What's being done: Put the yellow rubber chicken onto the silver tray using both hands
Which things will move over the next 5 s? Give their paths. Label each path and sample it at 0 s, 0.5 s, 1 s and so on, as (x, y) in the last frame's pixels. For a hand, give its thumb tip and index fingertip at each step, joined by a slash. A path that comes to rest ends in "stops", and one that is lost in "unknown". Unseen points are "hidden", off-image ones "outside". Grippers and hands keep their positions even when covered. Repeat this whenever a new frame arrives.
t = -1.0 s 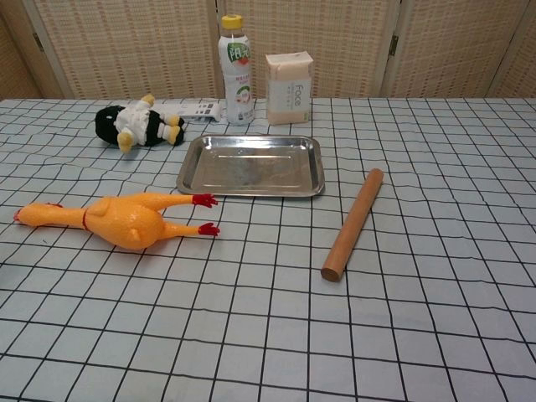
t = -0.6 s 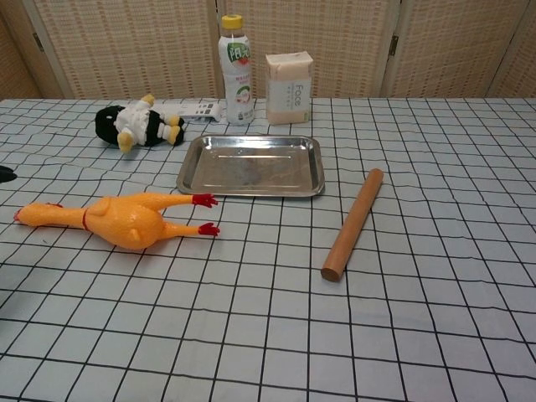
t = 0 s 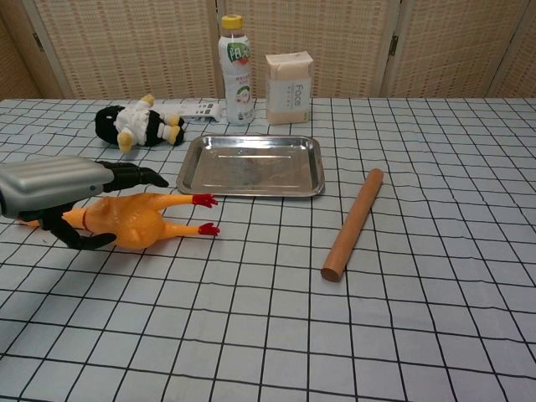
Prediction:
yellow rubber chicken: (120, 219) (116, 212) (126, 206) (126, 206) (139, 198) (160, 191) (177, 192) (185, 192) (186, 187) (187, 191) (188, 195)
left robot hand: (116, 237)/(168, 184) (115, 238)/(167, 185) (88, 224)/(133, 178) (82, 215)/(110, 189) (97, 203)/(120, 182) (113, 198)/(137, 174) (127, 197)/(153, 172) (133, 196)/(160, 171) (133, 194)/(160, 168) (131, 189)/(157, 167) (133, 184)/(158, 164)
right robot hand: outside outside outside outside outside (466, 234)/(429, 128) (292, 242)/(257, 141) (211, 233)/(187, 157) (203, 219)/(187, 158) (218, 224)/(187, 140) (222, 233)/(189, 145)

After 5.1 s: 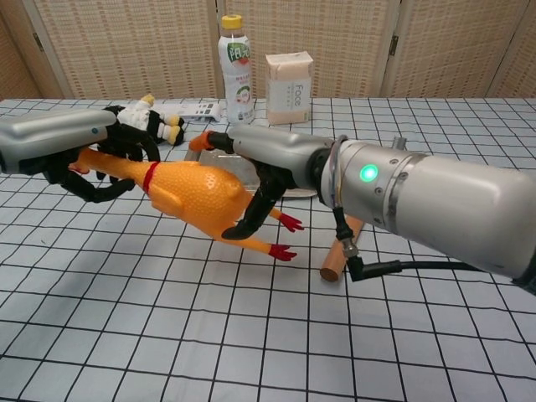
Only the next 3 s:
yellow rubber chicken: (188, 195) (186, 187) (188, 177) (191, 170) (218, 148) (241, 140) (249, 141)
left robot hand: (134, 183)/(159, 163) (132, 176)/(158, 156) (133, 171)/(157, 149) (138, 164)/(160, 143) (174, 145)/(189, 125) (204, 139)/(217, 115) (214, 143)/(230, 107)
right robot hand: (222, 235)/(189, 147) (210, 223)/(193, 154) (215, 212)/(198, 139) (259, 197)/(227, 99) (353, 169)/(310, 65) (394, 153)/(356, 57) (395, 147)/(362, 58)

